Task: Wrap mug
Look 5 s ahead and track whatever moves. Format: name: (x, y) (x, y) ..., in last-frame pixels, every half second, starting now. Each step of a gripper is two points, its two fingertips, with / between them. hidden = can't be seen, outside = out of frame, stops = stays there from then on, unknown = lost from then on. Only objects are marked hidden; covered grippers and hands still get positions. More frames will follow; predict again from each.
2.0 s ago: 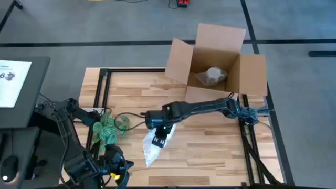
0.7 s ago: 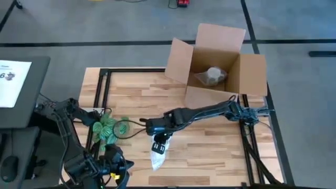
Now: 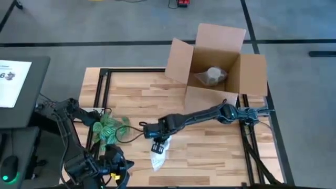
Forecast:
bubble-wrapped mug: (160, 144) (159, 144) (159, 144) (159, 144) (159, 144) (159, 143) (159, 144) (158, 148) (156, 151) (154, 151) (153, 150)
right gripper: (162, 136)/(160, 142) (162, 137)/(161, 143) (164, 137)/(162, 143) (165, 138)/(163, 144) (165, 135)/(163, 142) (166, 131)/(163, 137) (166, 132)/(164, 138) (165, 135)/(163, 141) (164, 141)/(162, 146) (164, 143)/(162, 149) (163, 145)/(161, 151)

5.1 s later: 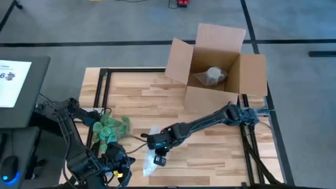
bubble-wrapped mug: (153, 150) (154, 149) (156, 145) (158, 142) (159, 141) (159, 140) (160, 140) (160, 140) (161, 139) (162, 138) (165, 137)
right gripper: (163, 146)/(161, 152) (163, 145)/(161, 151) (162, 142)/(160, 148) (164, 141)/(161, 146) (164, 139)/(161, 145) (163, 137)/(160, 144) (164, 137)/(160, 143) (165, 133)/(162, 143) (163, 131)/(166, 146) (162, 133)/(166, 147) (167, 134)/(169, 145)

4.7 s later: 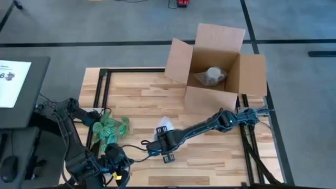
bubble-wrapped mug: (162, 138) (168, 136) (191, 94) (204, 64) (204, 66) (200, 76) (196, 82) (195, 83) (199, 89) stops
cardboard box: (215, 71) (215, 71) (215, 71) (215, 71) (213, 71) (210, 72) (206, 71) (205, 72) (211, 76) stops
left gripper: (134, 160)/(133, 162) (134, 161)/(132, 163) (134, 160)/(134, 164) (143, 152)/(143, 155) (150, 135)/(150, 137) (157, 115)/(156, 118) (163, 104)/(161, 106) (164, 103)/(163, 106) (164, 103)/(162, 106) (159, 98)/(158, 101) (149, 83)/(148, 87)
right gripper: (162, 133)/(165, 146) (170, 135)/(172, 144) (190, 96)/(192, 104) (206, 65)/(203, 71) (204, 65)/(201, 72) (198, 73)/(196, 81) (192, 79)/(191, 87) (192, 78)/(192, 88) (201, 76)/(204, 88) (220, 74)/(221, 85) (231, 76)/(230, 85)

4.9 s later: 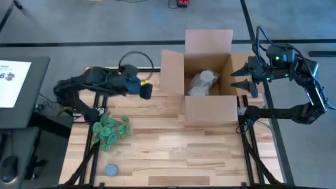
bubble-wrapped mug: (198, 91) (195, 92) (192, 92) (189, 93) (184, 99) (178, 105) (173, 111) (183, 113) (186, 114) stops
bubble-wrapped mug: (206, 79) (203, 79) (200, 80) (197, 80) (192, 86) (187, 92) (182, 97) (191, 98) (194, 98) stops
cardboard box: (211, 76) (207, 76) (203, 77) (199, 78) (193, 85) (187, 93) (182, 100) (191, 101) (194, 102) (196, 102) (190, 102)
left gripper: (149, 83)/(148, 87) (149, 83)/(149, 87) (149, 83)/(149, 87) (150, 83)/(150, 87) (145, 91)/(144, 94) (139, 99)/(139, 102) (134, 107)/(134, 109) (154, 110)/(154, 112) (155, 108)/(157, 113) (150, 106)/(152, 112) (143, 106)/(144, 111)
right gripper: (230, 75)/(230, 85) (233, 78)/(232, 86) (236, 80)/(233, 87) (238, 83)/(235, 89) (237, 87)/(235, 92) (236, 92)/(234, 95) (234, 96)/(234, 99) (210, 97)/(209, 99) (207, 101)/(207, 103) (216, 103)/(216, 105) (225, 101)/(226, 103)

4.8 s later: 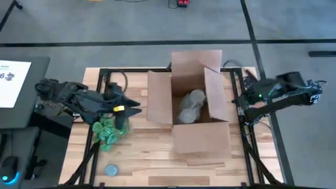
bubble-wrapped mug: (188, 114) hidden hidden hidden hidden hidden hidden (147, 111) (146, 110) hidden hidden
bubble-wrapped mug: (195, 99) hidden hidden hidden (168, 100) hidden hidden (157, 99) (156, 98) hidden hidden
cardboard box: (195, 102) (184, 103) (173, 103) (164, 104) (163, 104) (160, 104) (157, 103) (154, 101) stops
left gripper: (141, 104)/(142, 110) (147, 108)/(147, 113) (152, 112)/(152, 115) (157, 116)/(156, 118) (154, 120)/(154, 123) (152, 120)/(151, 122) (147, 122)/(146, 125) (145, 119)/(144, 121) (138, 105)/(137, 107) (137, 106)/(137, 108) (144, 108)/(143, 111)
right gripper: (232, 101)/(232, 103) (216, 102)/(217, 104) (201, 104)/(202, 106) (189, 106)/(190, 108) (185, 109)/(185, 111) (159, 96)/(159, 98) (158, 95)/(159, 98) (158, 90)/(159, 92) (159, 78)/(159, 81) (156, 83)/(157, 86) (157, 84)/(158, 86)

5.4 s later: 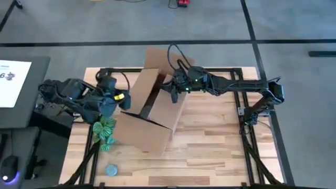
bubble-wrapped mug: (145, 111) hidden (156, 114) (159, 115) hidden hidden hidden hidden hidden hidden hidden
cardboard box: (153, 101) (153, 101) (161, 104) (166, 105) (170, 106) (170, 106) (173, 102) (174, 99) (173, 98) (170, 99) (169, 102)
left gripper: (130, 93)/(129, 97) (132, 100)/(132, 102) (134, 108)/(134, 110) (141, 114)/(141, 117) (141, 124)/(140, 127) (138, 140)/(137, 142) (152, 144)/(151, 147) (158, 133)/(157, 136) (153, 123)/(153, 126) (147, 118)/(147, 120) (146, 110)/(146, 113)
right gripper: (159, 86)/(160, 88) (158, 88)/(159, 90) (159, 90)/(159, 92) (159, 92)/(159, 94) (160, 95)/(161, 97) (164, 99)/(165, 101) (165, 98)/(166, 100) (169, 87)/(170, 89) (182, 66)/(182, 69) (193, 54)/(194, 56) (187, 69)/(188, 71)

